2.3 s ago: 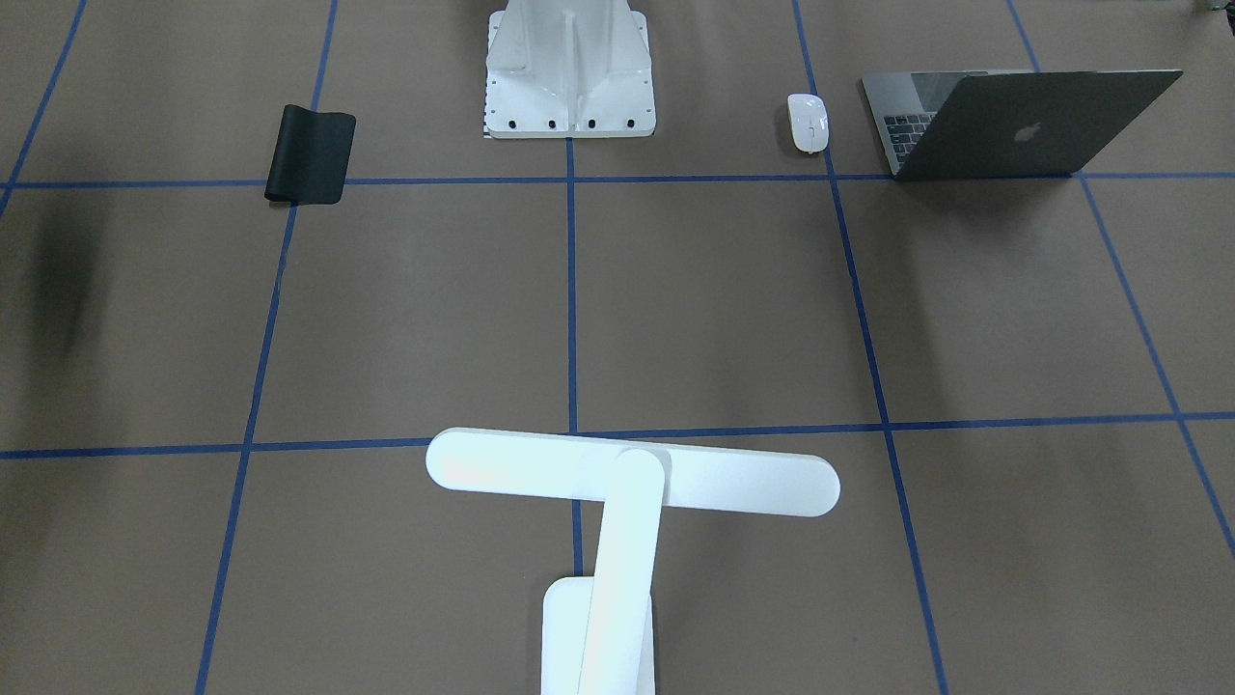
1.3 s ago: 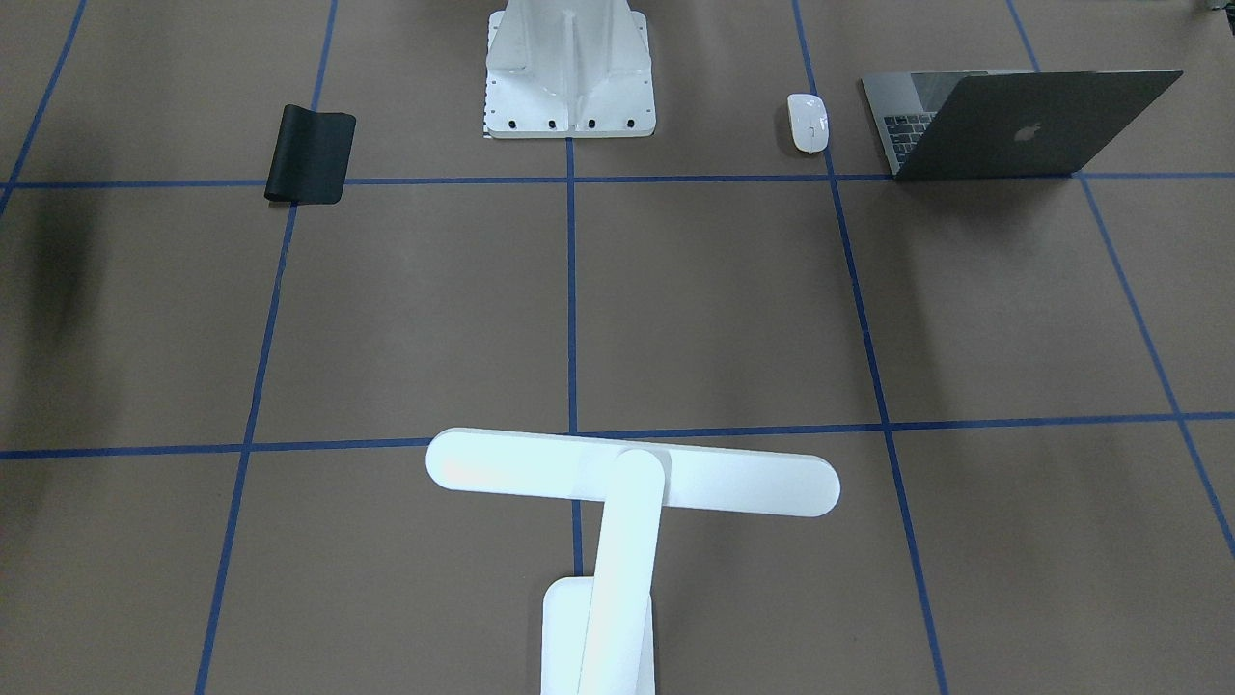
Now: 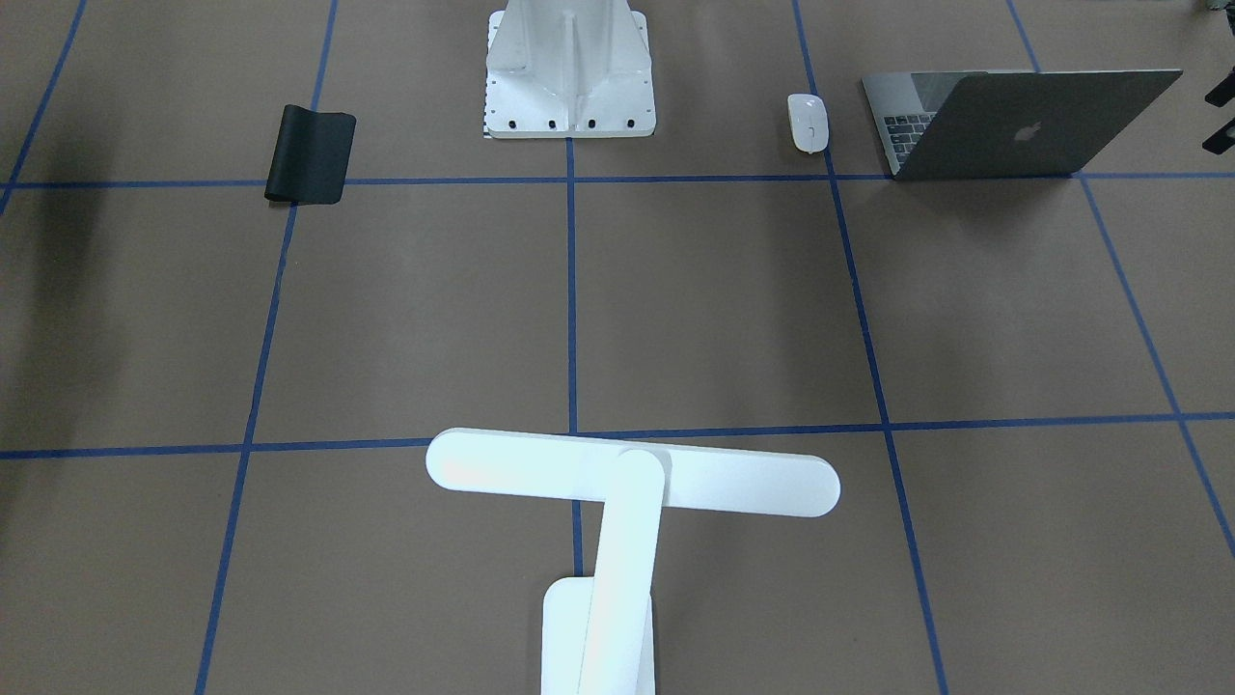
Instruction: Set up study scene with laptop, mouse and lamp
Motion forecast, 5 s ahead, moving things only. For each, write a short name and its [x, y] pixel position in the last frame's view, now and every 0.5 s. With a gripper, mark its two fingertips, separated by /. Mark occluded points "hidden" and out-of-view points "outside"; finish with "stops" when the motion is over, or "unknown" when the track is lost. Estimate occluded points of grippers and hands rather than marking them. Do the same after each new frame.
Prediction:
grey laptop: [1007, 124] [1007, 124] [1007, 124] [1007, 124] [1007, 124] [1007, 124] [1009, 125] [1012, 127] [1015, 129] [997, 163] [978, 201]
robot's left gripper: [1212, 105]/[1210, 148] [1172, 81]/[1181, 130] [1129, 74]/[1138, 126] [1079, 76]/[1084, 129] [1077, 62]/[1080, 115] [1075, 57]/[1078, 109] [1077, 61]/[1081, 114] [1073, 78]/[1077, 115] [1059, 103]/[1059, 106] [1034, 119]/[1034, 121] [1026, 166]/[1026, 169]

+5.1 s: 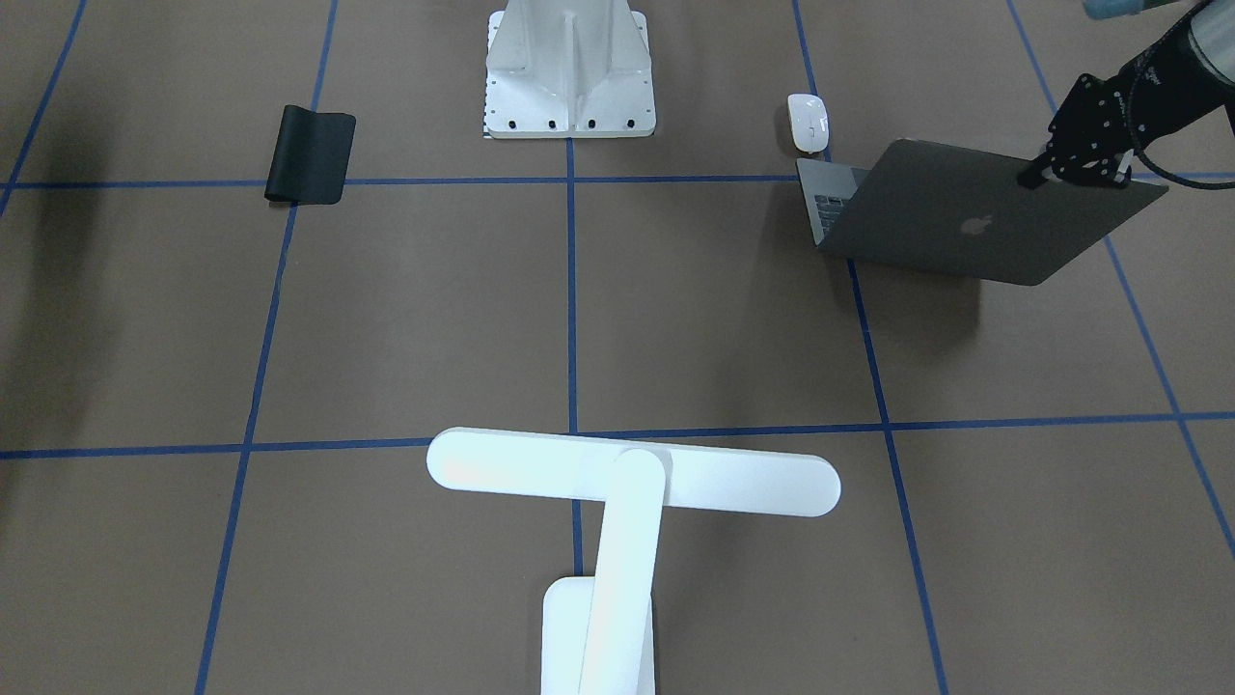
grey laptop: [973, 210] [892, 261] [812, 311] [748, 356] [720, 391] [692, 426] [681, 442] stops
robot's left gripper: [1023, 180]/[1023, 183] [973, 232]/[974, 236] [829, 262]/[830, 266] [758, 327]/[758, 331] [700, 383]/[701, 387] [694, 426]/[695, 430] [716, 440]/[717, 458] [787, 338]/[779, 398] [863, 259]/[825, 299] [908, 230]/[848, 250] [913, 223]/[846, 231]
robot's right gripper: outside outside outside outside outside outside outside outside outside [54, 232]/[1, 238] [129, 202]/[82, 215]

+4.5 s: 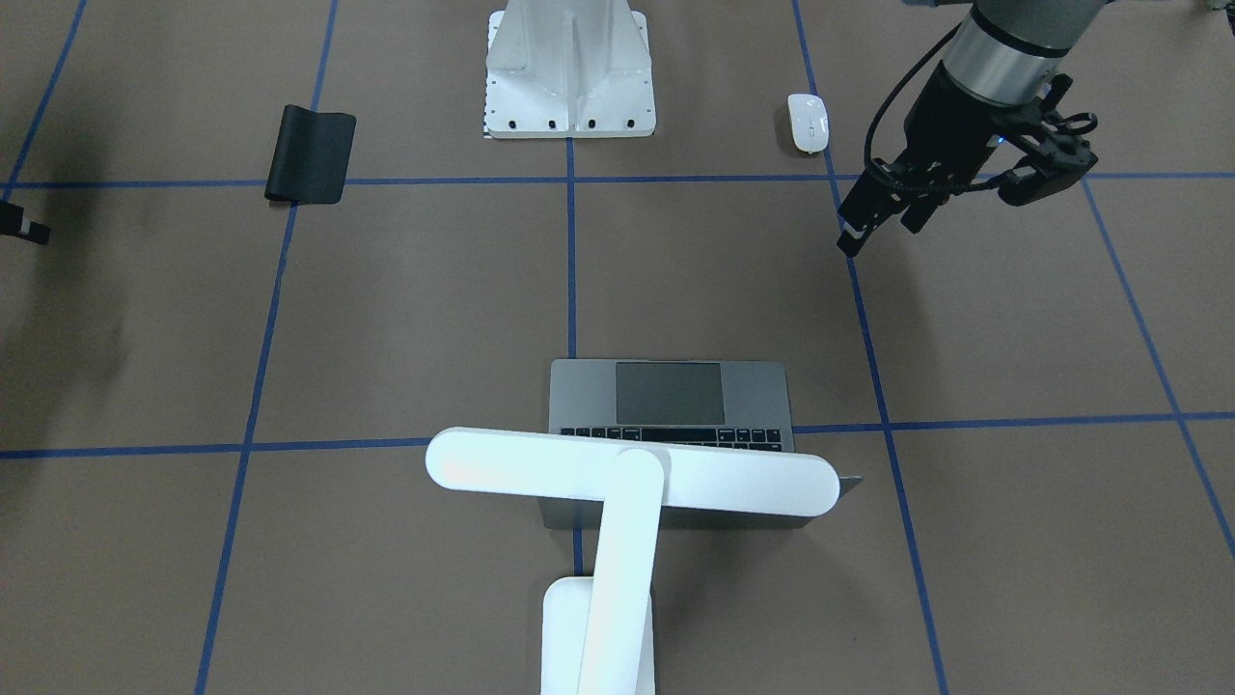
black mouse pad: [311, 154] [311, 154] [311, 154] [311, 154] [311, 154] [311, 154] [313, 154] [314, 154] [304, 167] [293, 188] [312, 232]
robot's left gripper: [906, 231]/[847, 253] [914, 223]/[847, 231] [912, 226]/[841, 229] [912, 226]/[840, 228] [913, 229]/[841, 229] [915, 230]/[842, 229] [915, 231]/[842, 229] [914, 230]/[841, 228] [914, 229]/[841, 226] [939, 218]/[866, 211] [982, 211]/[909, 201]
robot's right gripper: [48, 236]/outside [122, 205]/[75, 216] [209, 185]/[161, 198] [277, 181]/[226, 191] [321, 166]/[267, 168] [320, 150]/[265, 152] [316, 148]/[261, 150] [300, 148]/[276, 148] [284, 144]/[284, 144] [269, 164]/[269, 164] [288, 201]/[287, 201]

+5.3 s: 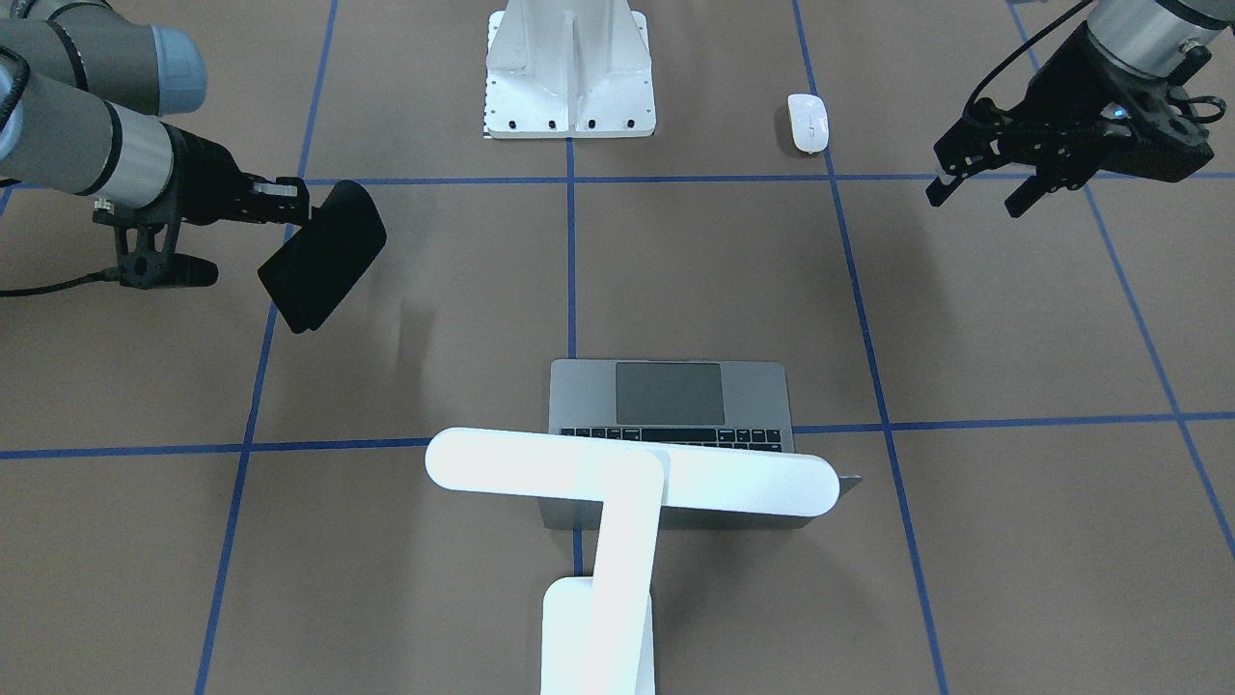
black mouse pad: [322, 255] [357, 298] [391, 341] [425, 388] [458, 447] stops
robot's left gripper: [1006, 211]/[933, 200] [1018, 208]/[946, 197] [1021, 208]/[949, 197] [1025, 208]/[953, 198] [1025, 209]/[953, 199] [1029, 204]/[962, 206] [970, 199]/[906, 210] [906, 186]/[844, 197] [858, 157]/[800, 165] [839, 140]/[783, 144] [844, 132]/[789, 135]
robot's right gripper: [323, 222]/[322, 222] [370, 272]/[369, 272] [409, 308]/[408, 308] [423, 341]/[412, 342] [443, 350]/[370, 353] [362, 344]/[290, 341] [180, 331]/[105, 333] [17, 292]/outside outside outside outside

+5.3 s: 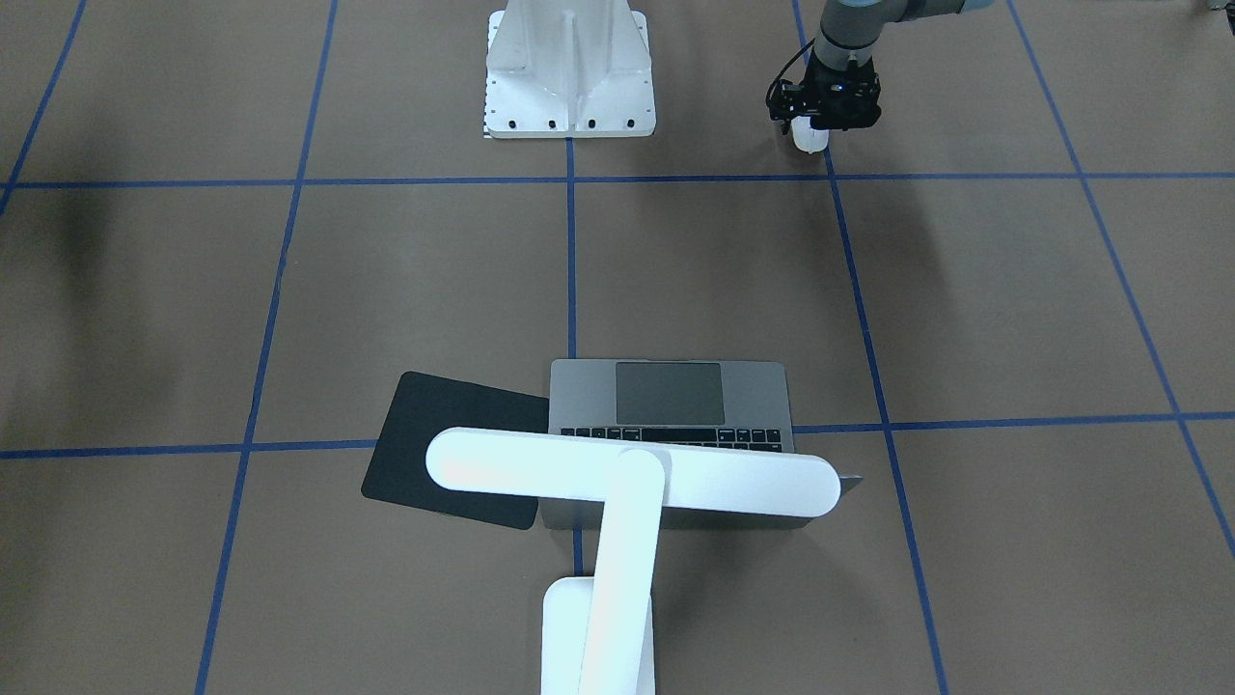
white computer mouse: [809, 122] [811, 124] [801, 136] [770, 165] [710, 208] [619, 265] [563, 309] [531, 344] [498, 379] [483, 416] [481, 432]
robot's left gripper: [841, 128]/[786, 131] [834, 127]/[789, 129] [826, 125]/[791, 126] [813, 148]/[776, 145] [723, 213]/[681, 208] [637, 267]/[590, 263] [546, 329]/[499, 327] [503, 365]/[456, 365] [510, 390]/[463, 391] [517, 391]/[445, 391] [571, 371]/[495, 362]

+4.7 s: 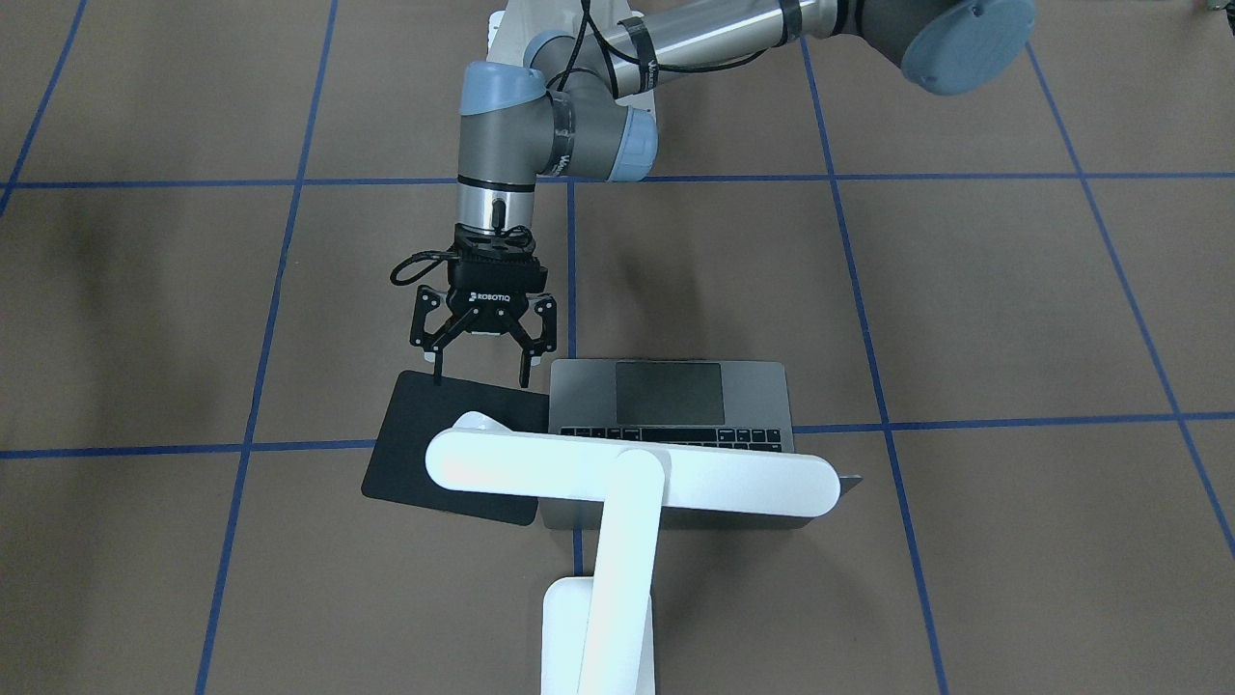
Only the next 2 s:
robot's left gripper: [523, 386]/[445, 383] [621, 338]/[547, 328] [771, 248]/[694, 245] [1014, 288]/[932, 286] outside/[1154, 298]

